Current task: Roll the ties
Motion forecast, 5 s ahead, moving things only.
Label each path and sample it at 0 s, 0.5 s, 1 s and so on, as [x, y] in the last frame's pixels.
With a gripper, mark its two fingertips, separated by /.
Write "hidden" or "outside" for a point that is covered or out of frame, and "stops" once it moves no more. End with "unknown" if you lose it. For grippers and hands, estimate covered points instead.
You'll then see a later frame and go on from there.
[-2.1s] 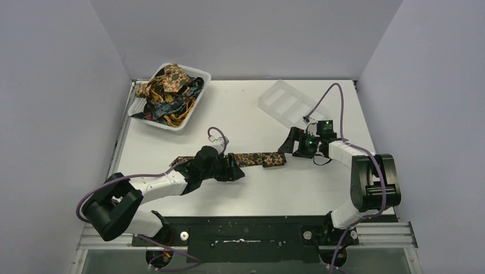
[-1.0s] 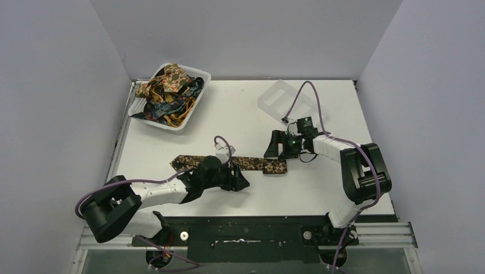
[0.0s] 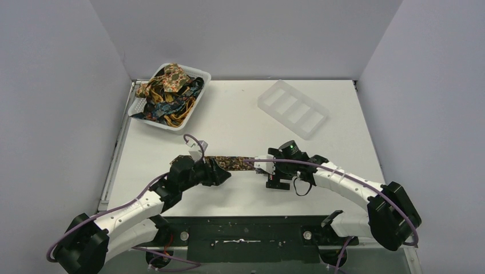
robot's left gripper: [222, 172]/[230, 173] [220, 172]/[229, 172] [219, 173]/[227, 173] [218, 173]/[227, 173] [220, 174]/[227, 174] [230, 168]/[237, 169] [256, 165]/[263, 166] [265, 162]/[270, 162] stops
robot's right gripper: [276, 182]/[277, 159] [280, 175]/[281, 154] [278, 168]/[279, 157] [277, 173]/[278, 162] [278, 170]/[280, 150] [276, 159]/[289, 139] [286, 156]/[303, 162] [285, 158]/[294, 165] [282, 160]/[291, 166] [280, 163]/[288, 168] [280, 164]/[286, 168]

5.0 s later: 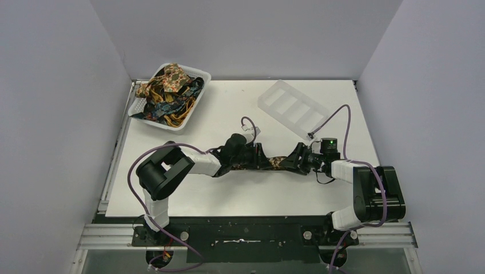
robot's left gripper: [267, 164]/[271, 164] [267, 163]/[271, 164] [267, 160]/[271, 161] [264, 161]/[269, 162] [264, 160]/[269, 161] [261, 158]/[268, 159] [251, 151]/[260, 153] [226, 150]/[235, 150] [214, 151]/[223, 151] [208, 149]/[218, 148] [208, 150]/[218, 148]
robot's right gripper: [280, 163]/[286, 167] [280, 163]/[286, 168] [279, 159]/[287, 164] [278, 157]/[286, 161] [278, 157]/[281, 159] [276, 156]/[278, 156] [285, 148]/[287, 149] [279, 148]/[282, 147] [270, 147]/[273, 146] [263, 153]/[267, 151] [262, 152]/[269, 149]

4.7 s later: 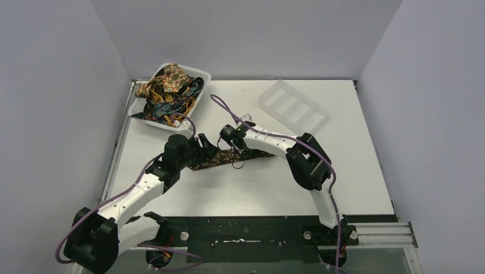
robot's left gripper: [208, 150]/[218, 149] [207, 150]/[217, 149] [209, 152]/[218, 151] [233, 162]/[242, 162] [235, 162]/[244, 163] [237, 161]/[246, 162] [231, 156]/[240, 157] [220, 156]/[229, 157] stops
robot's right gripper: [263, 151]/[268, 148] [255, 154]/[266, 149] [257, 133]/[274, 133] [264, 143]/[278, 144] [261, 147]/[271, 147] [261, 161]/[271, 165] [263, 159]/[274, 141] [261, 173]/[263, 152] [257, 172]/[259, 153] [258, 173]/[259, 164] [259, 177]/[261, 159]

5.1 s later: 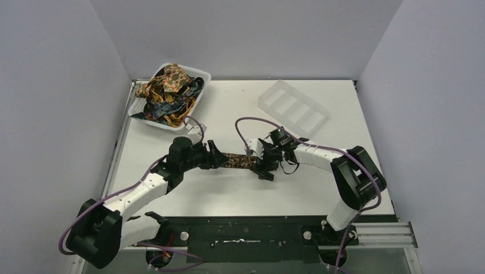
brown floral tie: [230, 160] [231, 160] [231, 160] [231, 160] [232, 160] [233, 160] [234, 160] [236, 160] [246, 158] [263, 156] [270, 154]
robot's left gripper: [219, 158]/[228, 158] [224, 159]/[233, 160] [243, 161]/[251, 162] [249, 164]/[255, 164] [254, 161]/[259, 162] [253, 161]/[258, 162] [251, 162]/[256, 163] [251, 161]/[256, 162] [249, 157]/[257, 159] [238, 149]/[246, 151] [225, 152]/[234, 153]
robot's right gripper: [259, 177]/[261, 157] [266, 148]/[283, 137] [274, 159]/[290, 165] [267, 157]/[278, 164] [265, 161]/[274, 166] [265, 160]/[275, 166] [266, 160]/[273, 165] [267, 163]/[270, 165] [272, 158]/[275, 160] [296, 152]/[299, 153] [302, 147]/[306, 147]

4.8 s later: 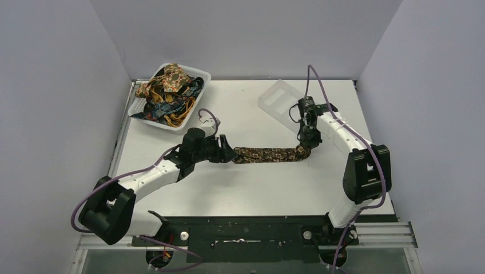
brown floral tie: [271, 154] [268, 154] [266, 154] [263, 154] [263, 153] [263, 153] [263, 153] [258, 154] [253, 157] stops
robot's left gripper: [228, 153]/[237, 154] [223, 151]/[232, 152] [222, 150]/[230, 151] [219, 150]/[227, 151] [222, 149]/[231, 149] [248, 157]/[256, 158] [249, 157]/[257, 159] [252, 152]/[261, 154] [256, 155]/[264, 156] [261, 156]/[266, 157] [261, 159]/[265, 159]
robot's right gripper: [305, 148]/[309, 148] [296, 146]/[299, 145] [284, 149]/[287, 148] [270, 154]/[281, 149] [288, 132]/[305, 134] [289, 142]/[301, 147] [285, 144]/[295, 149] [279, 149]/[288, 152] [273, 153]/[281, 157] [274, 151]/[283, 156] [277, 153]/[285, 157]

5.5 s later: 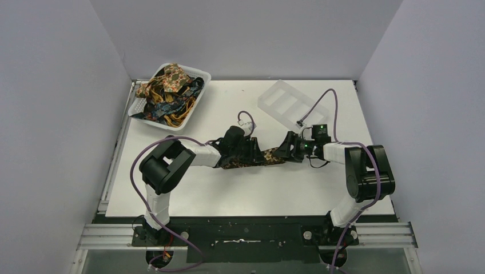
brown floral tie: [254, 157] [255, 156] [258, 155] [264, 152] [273, 151] [276, 150] [273, 149] stops
robot's left gripper: [260, 159]/[265, 159] [260, 157]/[264, 158] [259, 157]/[264, 157] [258, 153]/[267, 154] [246, 146]/[255, 147] [231, 147]/[240, 147] [226, 146]/[235, 146] [225, 145]/[234, 145] [233, 147]/[242, 147] [253, 147]/[262, 148] [250, 153]/[260, 154]
robot's right gripper: [274, 154]/[281, 158] [273, 156]/[280, 159] [277, 156]/[279, 157] [280, 149]/[283, 150] [299, 146]/[303, 146] [292, 143]/[296, 141] [280, 149]/[284, 147] [264, 152]/[278, 146] [293, 134]/[307, 139] [286, 142]/[297, 148] [281, 145]/[292, 150]

